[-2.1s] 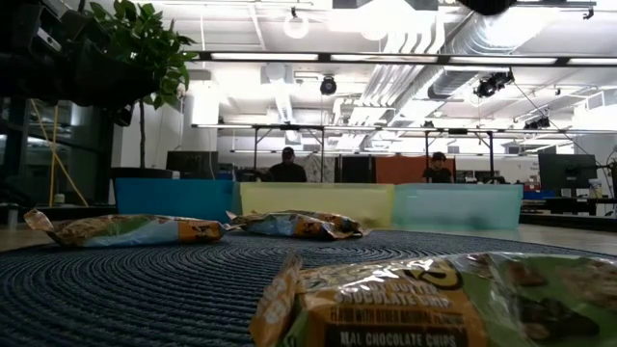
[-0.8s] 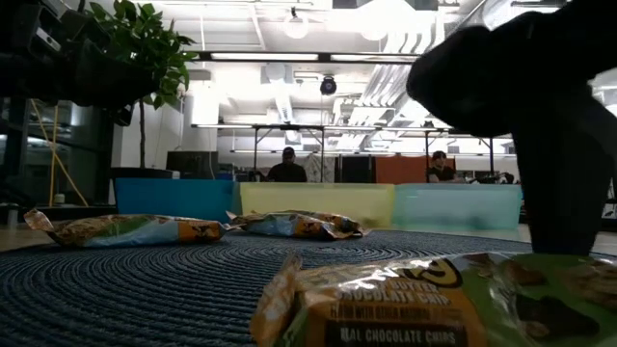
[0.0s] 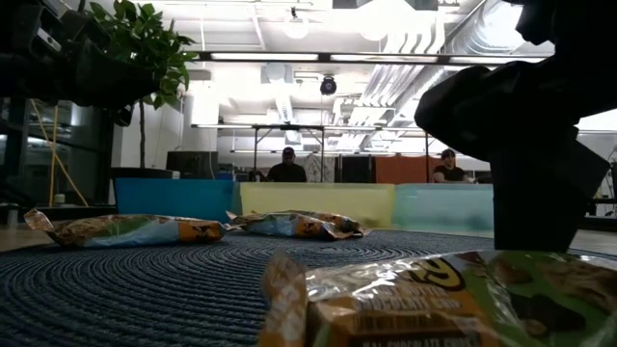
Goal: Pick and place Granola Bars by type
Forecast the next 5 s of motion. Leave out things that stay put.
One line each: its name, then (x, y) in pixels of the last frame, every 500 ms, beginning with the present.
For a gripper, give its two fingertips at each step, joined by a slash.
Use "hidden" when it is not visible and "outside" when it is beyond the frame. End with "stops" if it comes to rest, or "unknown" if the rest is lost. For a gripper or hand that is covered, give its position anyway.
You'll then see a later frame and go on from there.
green and orange granola bar: (470, 307) (482, 310) (434, 201) hidden hidden hidden hidden hidden (311, 133) (324, 161) hidden
robot's right gripper: outside/(541, 313) outside/(589, 330) outside/(535, 241) outside outside outside outside outside (290, 94)/(298, 97) (322, 173)/(332, 176) (325, 182)/(335, 184)

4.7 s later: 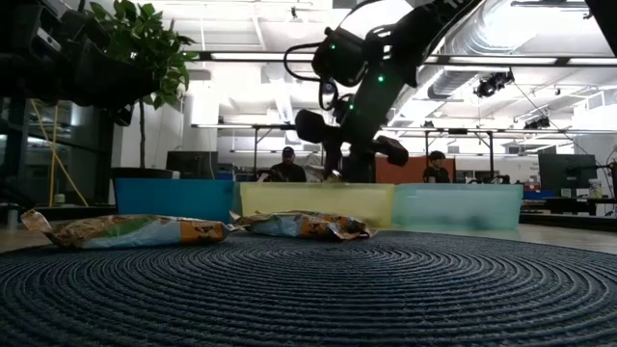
robot's right gripper: (325, 178)/(334, 181) (323, 182)/(336, 186) (271, 141)/(281, 151) (216, 17)/(220, 36) outside outside/(178, 11) (171, 116)/(172, 132) (151, 153)/(149, 160) (117, 180)/(113, 177) (128, 222)/(120, 216) (127, 236)/(119, 226)

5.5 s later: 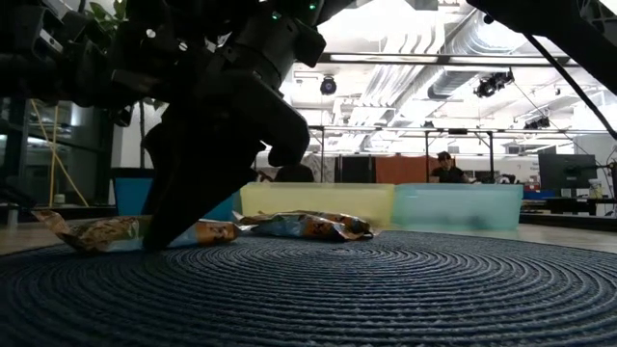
green and orange granola bar: (139, 232) (143, 229) (140, 226) (99, 143) hidden hidden hidden (293, 65) (295, 104) (297, 171) hidden
robot's right gripper: (150, 244)/(140, 238) (145, 241)/(139, 237) (140, 235)/(137, 232) (77, 83)/(81, 86) outside outside outside (275, 33)/(282, 35) (292, 110)/(298, 112) (291, 166)/(297, 169) (300, 183)/(307, 185)

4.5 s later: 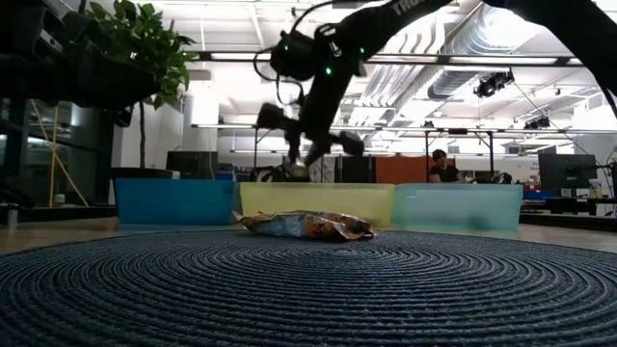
robot's right gripper: (291, 166)/(297, 169) (300, 183)/(307, 185) (300, 184)/(307, 186) (294, 183)/(301, 185) (278, 175)/(294, 182) (246, 88)/(257, 101) (239, 27)/(250, 47) (265, 60)/(279, 75) (257, 128)/(273, 138) (277, 168)/(291, 176) (279, 187)/(293, 192)

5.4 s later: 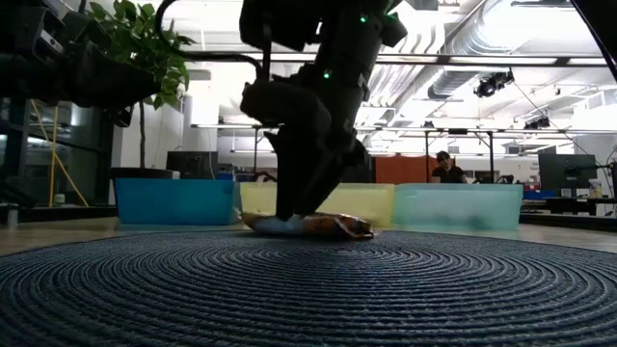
green and orange granola bar: (299, 226) (299, 219) (298, 218) (295, 217) (281, 200) hidden hidden hidden hidden hidden (305, 130)
robot's right gripper: (280, 217)/(295, 218) (280, 229)/(296, 228) (285, 228)/(291, 227) (283, 227)/(288, 227) (278, 222)/(282, 222) (215, 132)/(219, 134) outside outside outside (313, 34)/(316, 34) (298, 134)/(301, 134)

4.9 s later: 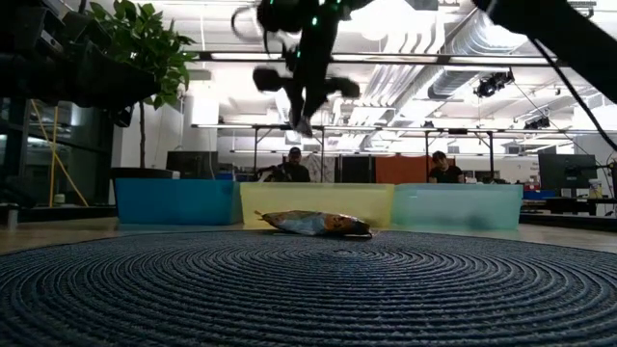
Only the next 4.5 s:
green and orange granola bar: (302, 125) (316, 150) (325, 178) hidden hidden hidden hidden hidden hidden hidden
robot's right gripper: (298, 120)/(300, 120) (313, 159)/(316, 159) (329, 182)/(333, 182) (325, 189)/(333, 187) (296, 153)/(306, 153) (293, 118)/(301, 123) (313, 156)/(329, 162) (317, 209)/(337, 211) (325, 235)/(346, 232) (318, 236)/(339, 235)

